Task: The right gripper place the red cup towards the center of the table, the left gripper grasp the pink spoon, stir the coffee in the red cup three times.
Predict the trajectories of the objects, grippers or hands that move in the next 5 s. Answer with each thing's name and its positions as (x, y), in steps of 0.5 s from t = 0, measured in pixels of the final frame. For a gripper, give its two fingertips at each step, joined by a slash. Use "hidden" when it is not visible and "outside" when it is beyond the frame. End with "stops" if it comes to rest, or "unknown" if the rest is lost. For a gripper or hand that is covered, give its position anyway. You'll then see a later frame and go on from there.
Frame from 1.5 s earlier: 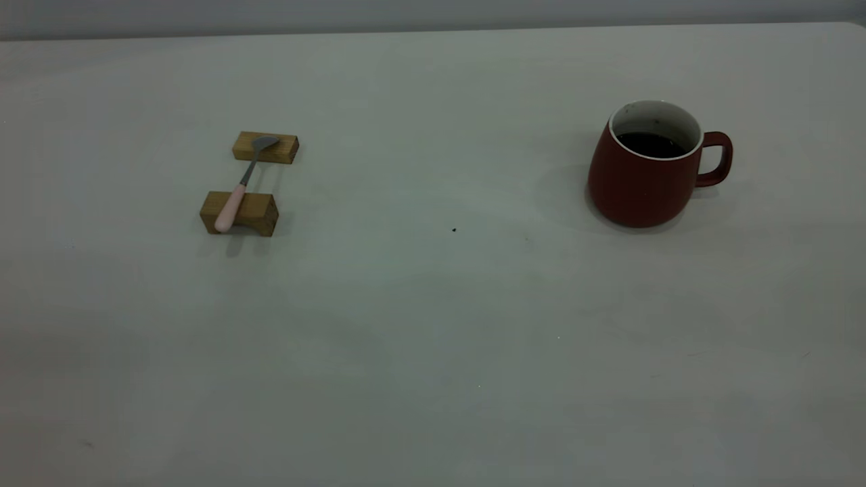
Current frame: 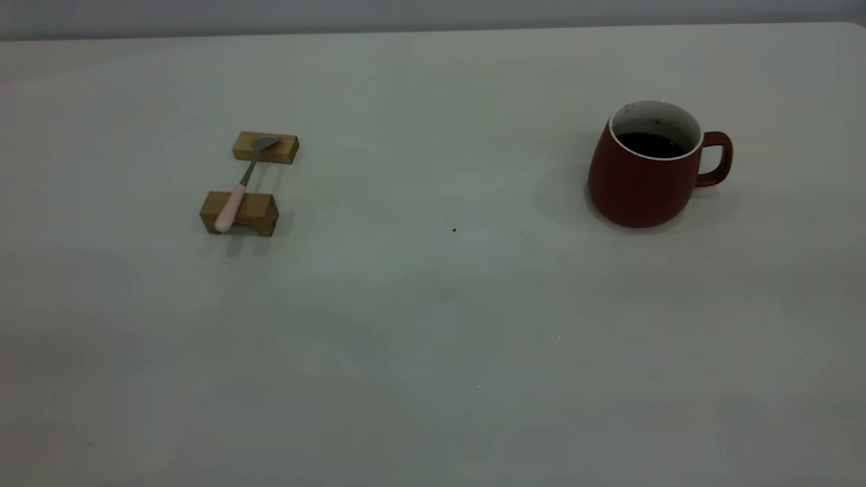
red cup with coffee: (651, 164) (651, 164) (651, 164) (651, 164) (651, 164) (641, 161) (589, 169) (525, 182) (488, 187) (481, 188) (473, 189)
robot's right gripper: outside outside (846, 123)/outside (764, 172)/(778, 120) (740, 177)/(737, 126) (700, 182)/(692, 130) (642, 189)/(635, 138) (567, 202)/(567, 151) (510, 203)/(518, 154) (525, 195)/(540, 151) outside

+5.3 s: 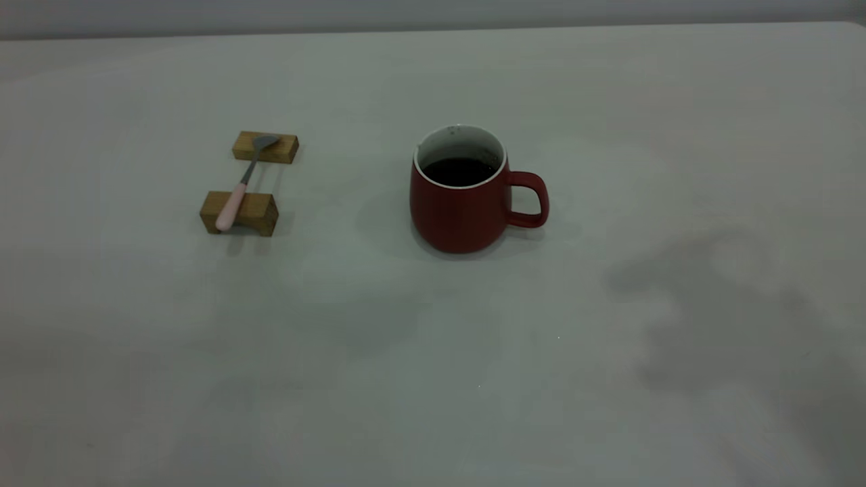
pink-handled spoon: (245, 183) (245, 183) (245, 183) (245, 183) (245, 183) (245, 183) (245, 183) (245, 183) (245, 183) (245, 183) (279, 162)
robot's left gripper: outside outside outside outside outside outside outside outside/(69, 83) (143, 184)/(205, 183) (189, 220)/(245, 222) (220, 231)/(238, 231)

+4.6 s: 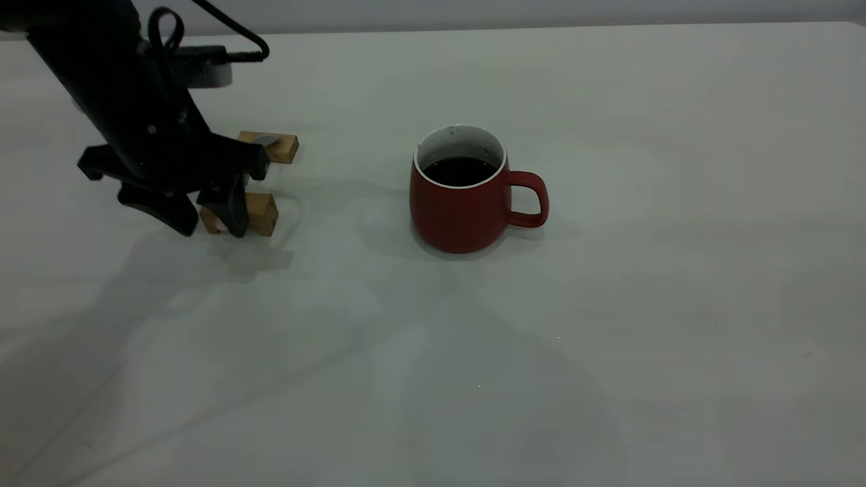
pink-handled spoon: (245, 183) (287, 157) (329, 132) (394, 86) (455, 106) (470, 140) (470, 153) (465, 158) (457, 163) (450, 168) (462, 167)
robot's left gripper: (193, 227)/(245, 228) (222, 226)/(239, 225) (279, 174)/(297, 164) (433, 2)/outside (485, 32)/(485, 19) (487, 82)/(484, 69) (485, 107)/(483, 96) (498, 104)/(497, 95) (486, 99)/(487, 84) (474, 119)/(476, 107) (492, 138)/(496, 124)

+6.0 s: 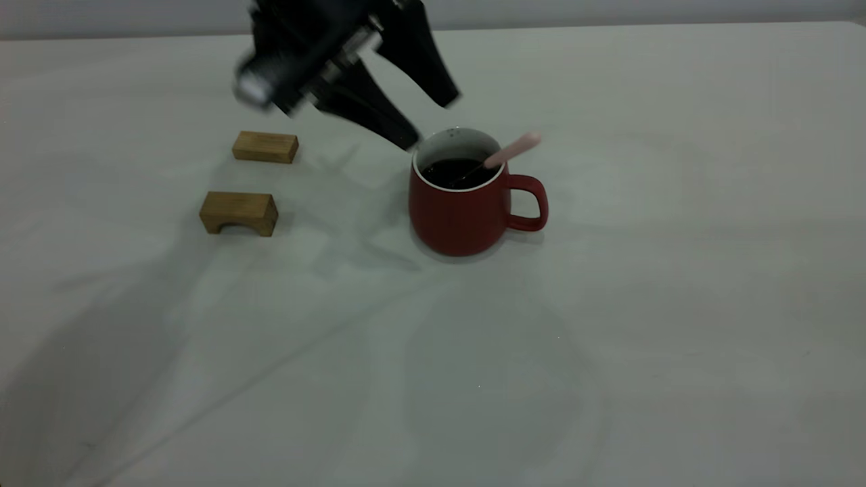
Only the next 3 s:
robot's left gripper: (416, 145)/(455, 101) outside outside outside outside outside outside

